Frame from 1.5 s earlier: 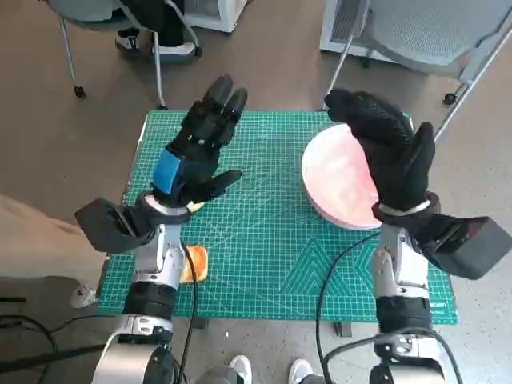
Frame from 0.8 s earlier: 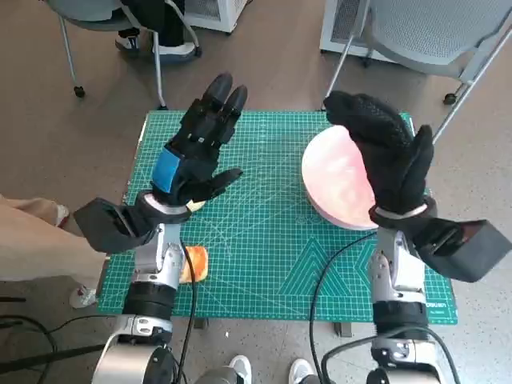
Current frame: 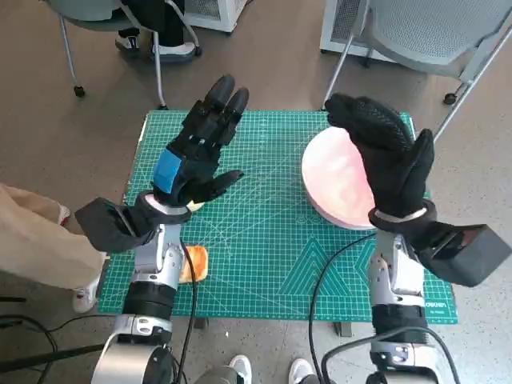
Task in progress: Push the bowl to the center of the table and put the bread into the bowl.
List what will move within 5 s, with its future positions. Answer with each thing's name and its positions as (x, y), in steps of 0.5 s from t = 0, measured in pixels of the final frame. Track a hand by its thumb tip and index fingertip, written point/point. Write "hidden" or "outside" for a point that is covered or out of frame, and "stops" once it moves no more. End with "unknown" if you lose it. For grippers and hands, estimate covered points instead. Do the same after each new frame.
pink bowl: (361, 176) (361, 176) (361, 176) (361, 176) (361, 176) (361, 176) (361, 176) (361, 176) (361, 176) (358, 176) (343, 176)
left robot hand: (242, 174)/(246, 90) (225, 186)/(228, 97) (208, 198)/(211, 105) (190, 210)/(194, 112) (195, 213)/(205, 113) (200, 215)/(215, 115) (214, 190)/(230, 102) (223, 183)/(236, 102) (220, 186)/(231, 104) stops
right robot hand: (427, 130)/(327, 102) (427, 133)/(328, 104) (426, 136)/(329, 106) (426, 138)/(330, 108) (464, 114)/(391, 92) (503, 90)/(453, 75) (502, 98)/(459, 90) (488, 122)/(448, 118) (479, 139)/(441, 135) (463, 148)/(428, 145) (438, 153)/(404, 152)

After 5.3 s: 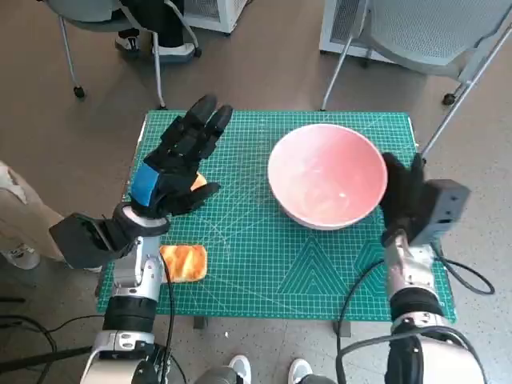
pink bowl: (327, 177) (310, 178) (302, 179) stops
left robot hand: (218, 186)/(230, 107) (218, 186)/(230, 107) (218, 186)/(230, 108) (222, 188)/(232, 110) (223, 189)/(232, 112) (211, 207)/(217, 119) (200, 229)/(204, 142) (194, 248)/(200, 172) (188, 266)/(196, 202) (185, 271)/(198, 209) (182, 276)/(200, 216)
right robot hand: (418, 154)/(387, 154) (396, 154)/(367, 155) (385, 153)/(358, 156) (407, 140)/(374, 138) (431, 116)/(379, 103) (424, 117)/(352, 92) (410, 126)/(331, 97) (405, 126)/(327, 98) (400, 126)/(322, 98) stops

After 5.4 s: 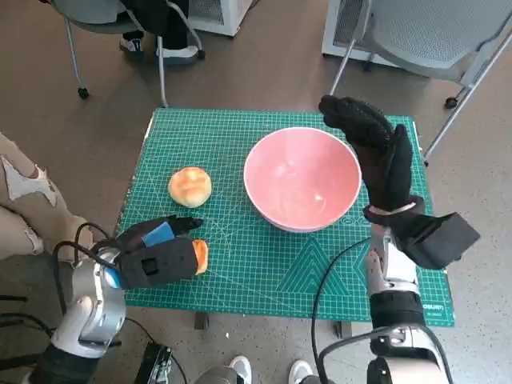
long ridged bread: (174, 263) (173, 264) (173, 264) (172, 265) (173, 261) (182, 223) (213, 181) (257, 165) (286, 164) (294, 167) (301, 180)
left robot hand: (179, 279)/(202, 222) (179, 281)/(203, 230) (178, 282)/(204, 239) (178, 284)/(205, 247) (181, 282)/(208, 244) (194, 249)/(219, 204) (222, 209)/(248, 161) (263, 193)/(293, 148) (287, 190)/(320, 150) (294, 192)/(327, 151) (297, 194)/(330, 143)
right robot hand: (401, 126)/(322, 101) (401, 126)/(321, 101) (401, 126)/(321, 102) (401, 126)/(320, 102) (399, 128)/(319, 104) (398, 128)/(318, 105) (401, 128)/(321, 104) (408, 128)/(325, 101) (412, 132)/(330, 105) (415, 134)/(333, 104) (416, 134)/(335, 103)
human hand: outside outside outside outside (4, 110)/(7, 121) (4, 112)/(8, 123) (1, 116)/(4, 126) (1, 118)/(3, 126) (12, 117)/(20, 139) (81, 108)/(95, 124) (137, 103)/(152, 109)

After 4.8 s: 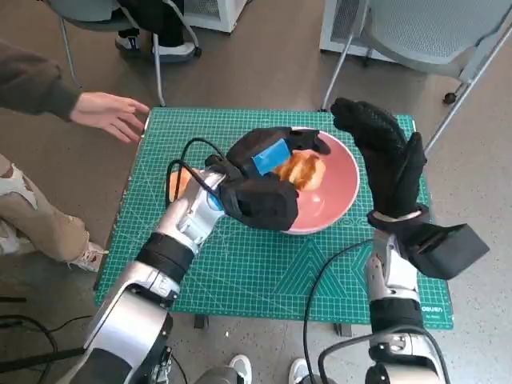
long ridged bread: (296, 170) (299, 188) (295, 188) (300, 176) stops
left robot hand: (297, 194)/(329, 151) (295, 192)/(327, 132) (271, 187)/(296, 117) (216, 187)/(228, 111) (167, 200)/(166, 122) (176, 212)/(183, 139) (179, 209)/(192, 148) (185, 208)/(196, 151) (190, 210)/(195, 159) (195, 213)/(200, 164) (198, 213)/(205, 166)
right robot hand: (416, 134)/(334, 103) (415, 134)/(334, 104) (412, 137)/(330, 108) (409, 140)/(328, 112) (404, 140)/(326, 114) (401, 138)/(323, 112) (400, 138)/(322, 114) (407, 139)/(327, 114) (412, 140)/(332, 115) stops
human hand: (130, 102)/(149, 110) (141, 104)/(154, 108) (141, 105)/(154, 108) (136, 105)/(150, 109) (103, 104)/(118, 114) (20, 112)/(28, 132) outside outside outside outside outside

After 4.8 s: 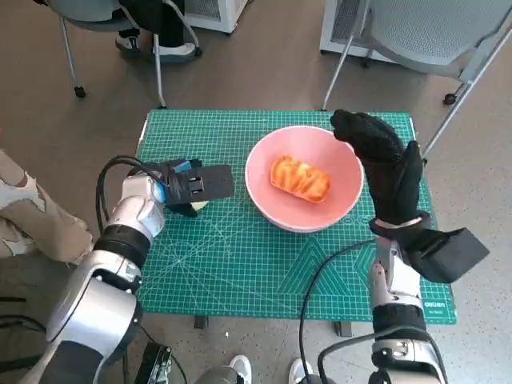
round bread bun: (190, 190) (193, 187) (196, 184) (203, 169) (218, 141) (250, 140) (291, 155) (300, 162) (298, 175) (301, 205) (296, 205)
left robot hand: (197, 214)/(202, 166) (199, 210)/(208, 166) (201, 206)/(212, 166) (203, 189)/(220, 150) (213, 163)/(236, 119) (246, 165)/(270, 115) (283, 181)/(313, 133) (291, 188)/(325, 139) (286, 195)/(324, 133) (289, 192)/(322, 122) (285, 159)/(294, 66)
right robot hand: (414, 142)/(333, 115) (414, 142)/(333, 115) (413, 142)/(333, 116) (413, 142)/(333, 116) (414, 142)/(334, 116) (416, 142)/(336, 116) (423, 142)/(340, 114) (431, 141)/(347, 111) (435, 139)/(350, 109) (432, 139)/(349, 108) (434, 135)/(343, 99)

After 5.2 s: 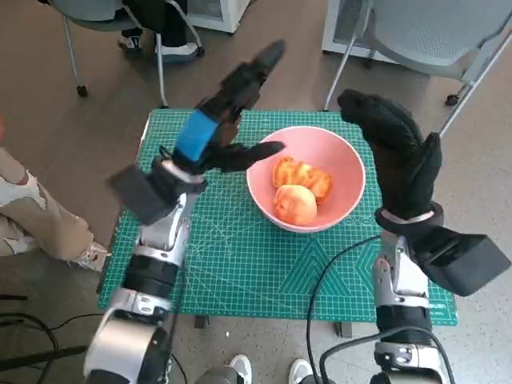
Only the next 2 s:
left robot hand: (284, 146)/(282, 43) (248, 154)/(251, 57) (249, 161)/(258, 64) (249, 163)/(261, 68) (250, 164)/(264, 70)
right robot hand: (434, 134)/(340, 96) (427, 130)/(330, 93) (420, 125)/(322, 89) stops

